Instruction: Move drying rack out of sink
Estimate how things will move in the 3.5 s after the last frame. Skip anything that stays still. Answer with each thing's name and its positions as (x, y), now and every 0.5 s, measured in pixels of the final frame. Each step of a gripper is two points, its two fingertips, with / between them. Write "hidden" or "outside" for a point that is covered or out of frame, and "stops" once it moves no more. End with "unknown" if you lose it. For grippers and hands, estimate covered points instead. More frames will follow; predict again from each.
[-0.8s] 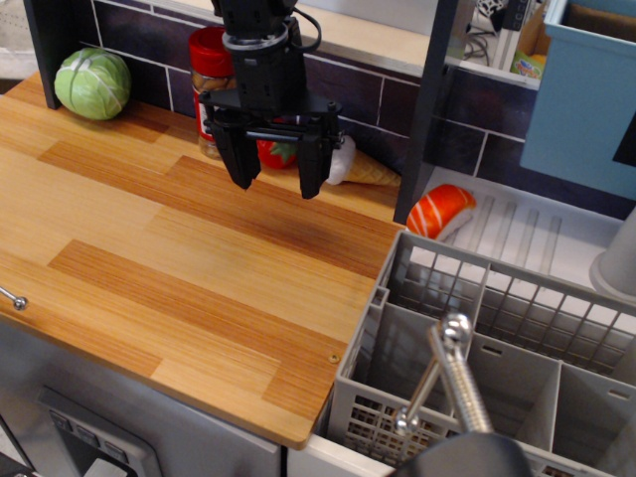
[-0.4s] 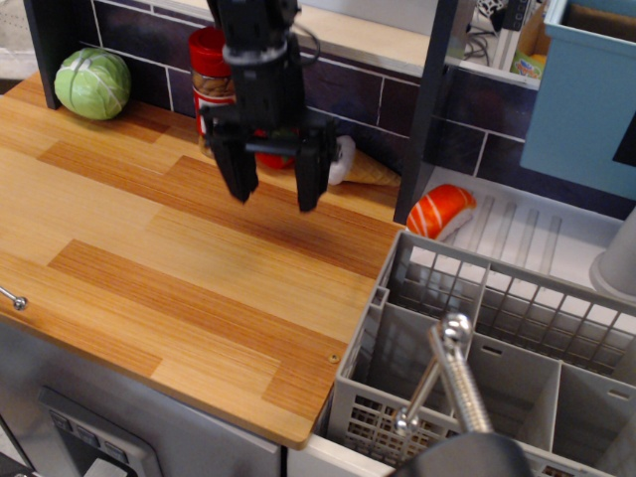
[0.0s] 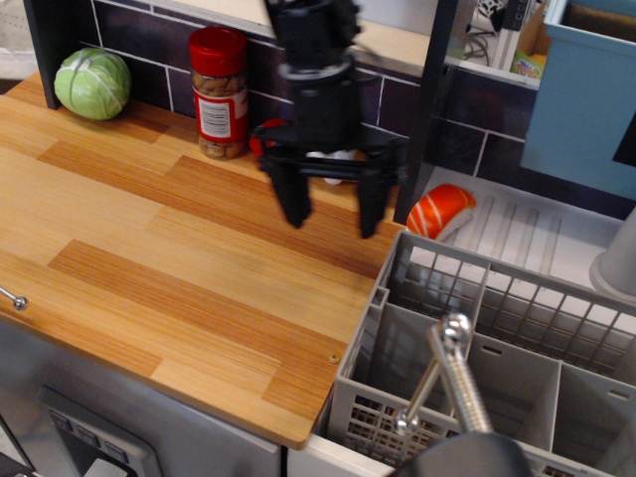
grey plastic drying rack: (553, 404) (553, 404) (553, 404) (558, 407) (563, 410) (563, 362) (491, 274) (321, 212)
black robot gripper: (296, 226)/(367, 236) (403, 252)/(484, 265) (443, 299)/(524, 316) (465, 326)/(516, 338) (478, 330)/(499, 335) (478, 252)/(500, 258) (410, 147)/(433, 153) (252, 86)/(275, 92)

